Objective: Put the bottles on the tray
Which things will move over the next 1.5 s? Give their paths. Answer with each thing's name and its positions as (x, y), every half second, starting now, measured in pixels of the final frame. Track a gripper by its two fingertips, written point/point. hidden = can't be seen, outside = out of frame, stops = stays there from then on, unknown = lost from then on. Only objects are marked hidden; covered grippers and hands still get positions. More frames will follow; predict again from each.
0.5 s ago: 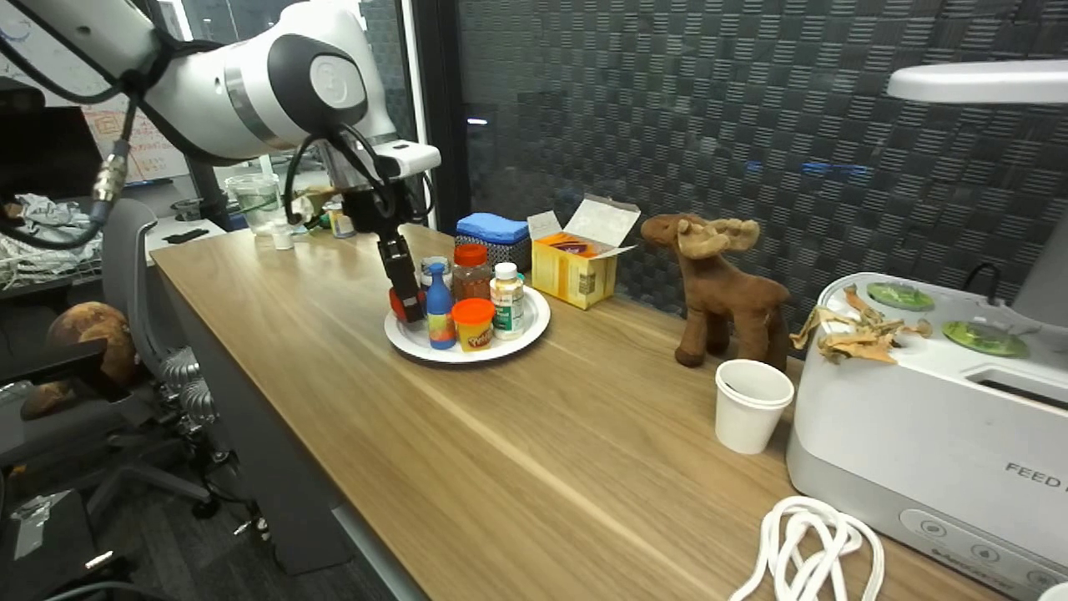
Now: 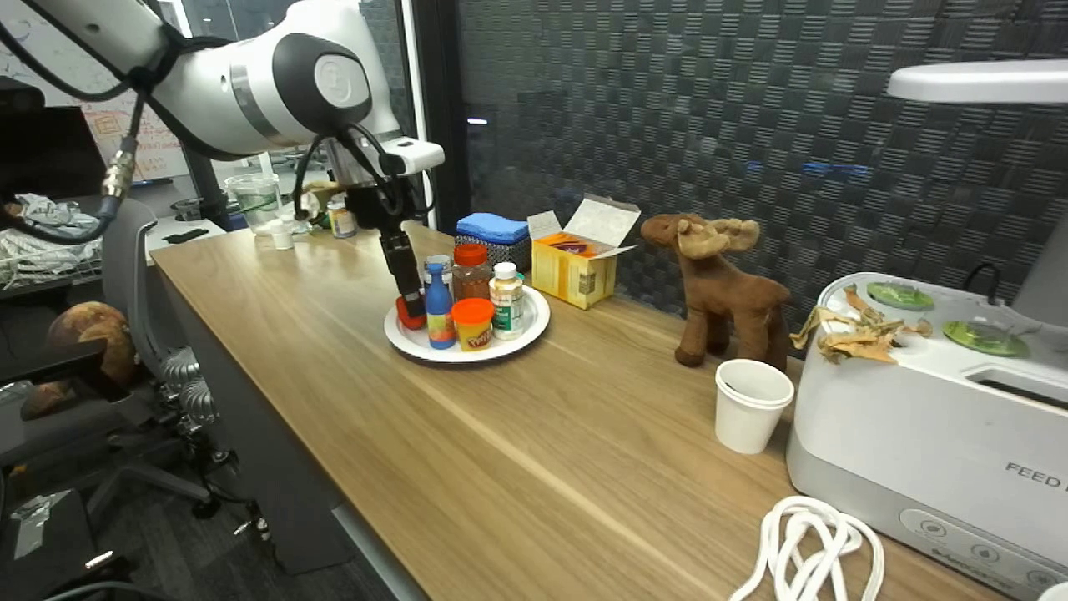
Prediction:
gripper: (418, 314)/(411, 299) (409, 299)/(397, 278) (371, 257)/(359, 241) (220, 171)/(210, 166)

